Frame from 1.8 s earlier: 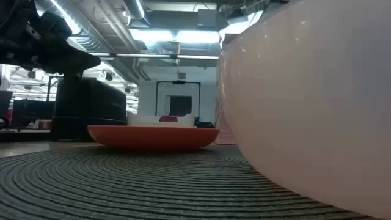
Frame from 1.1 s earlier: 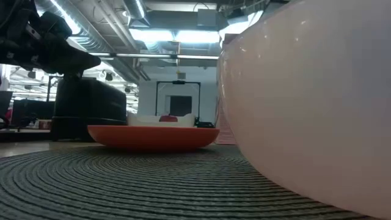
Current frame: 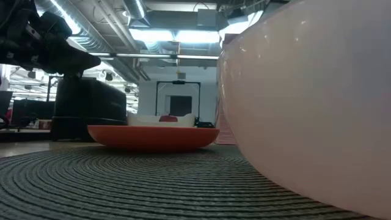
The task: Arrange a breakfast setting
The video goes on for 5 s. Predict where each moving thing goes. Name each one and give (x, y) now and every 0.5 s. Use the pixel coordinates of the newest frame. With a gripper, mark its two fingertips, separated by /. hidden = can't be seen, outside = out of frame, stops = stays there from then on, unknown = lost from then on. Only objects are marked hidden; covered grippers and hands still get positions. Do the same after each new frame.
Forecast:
robot's left gripper: (100, 63)/(100, 63) (100, 63)/(100, 63) (100, 63)/(100, 63) (100, 63)/(100, 63) (102, 53)/(102, 53) (99, 14)/(99, 14) outside outside (238, 17)/(238, 17) (239, 23)/(238, 27) (224, 40)/(243, 40)
robot's right gripper: (314, 53)/(311, 53) (314, 53)/(311, 53) (314, 53)/(311, 53) (310, 55)/(308, 52) (313, 39)/(311, 37) outside outside outside outside outside outside

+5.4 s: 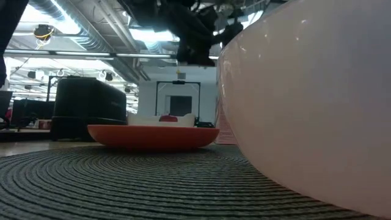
pink strawberry cereal box: (239, 90) (239, 90) (239, 90) (236, 90) (235, 90) (235, 89) (236, 84) (232, 51) (192, 26) (138, 15) (92, 0)
robot's left gripper: (214, 65)/(238, 59) (220, 72)/(243, 64) (217, 75)/(239, 66) (212, 81)/(233, 75) (214, 83)/(228, 80) (221, 84)/(228, 82) (228, 73)/(232, 72) (222, 40)/(226, 39) (180, 6)/(183, 5) outside outside

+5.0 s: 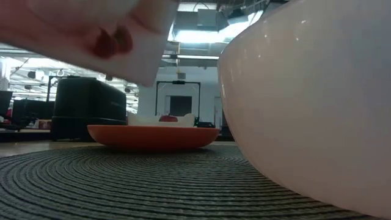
pink strawberry cereal box: (92, 0) (49, 0) (73, 15) (82, 52) (82, 61) (79, 63) (87, 65) (98, 67) (113, 67) (121, 64) (92, 21)
translucent pale pink bowl: (330, 104) (330, 104) (330, 104) (330, 104) (330, 104) (330, 104) (330, 104) (330, 104) (343, 104) (348, 104) (348, 104)
robot's left gripper: outside outside outside outside outside outside (12, 20)/outside (1, 66)/outside (17, 86)/outside outside outside

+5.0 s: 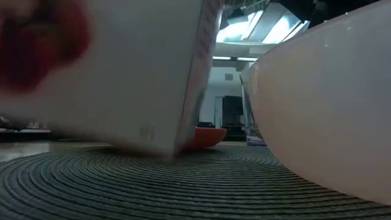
pink strawberry cereal box: (92, 21) (128, 0) (156, 0) (186, 0) (211, 2) (222, 13) (228, 19) (239, 10) (246, 5) (248, 4) (250, 2)
robot's right gripper: outside (277, 2)/outside (277, 8)/(279, 6) (268, 7)/(268, 5) (264, 27)/(264, 25) (264, 28)/(264, 27) (264, 29)/(264, 27) stops

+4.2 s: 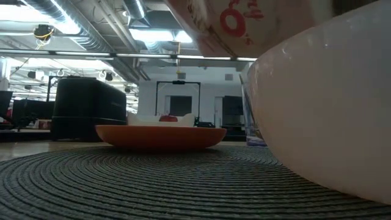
pink strawberry cereal box: (247, 5) (249, 3) (250, 2) (252, 0) (254, 0) (254, 0) (248, 6) (239, 13) (230, 17) (225, 16) (224, 7)

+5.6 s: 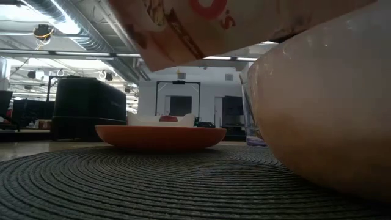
pink strawberry cereal box: (217, 0) (195, 0) (217, 0) (201, 0) (192, 0) hidden hidden hidden (233, 0) (237, 0) (237, 0)
robot's left gripper: outside outside outside outside outside outside outside outside (207, 4)/(207, 4) (205, 11)/(205, 11) (205, 15)/(205, 15)
robot's right gripper: (265, 35)/(264, 33) (265, 35)/(264, 34) (267, 42)/(267, 40) (278, 33)/(279, 31) (284, 27)/(285, 25) (284, 27)/(285, 25) (284, 29)/(285, 27) (288, 30)/(289, 28) (294, 10)/(294, 8) outside outside

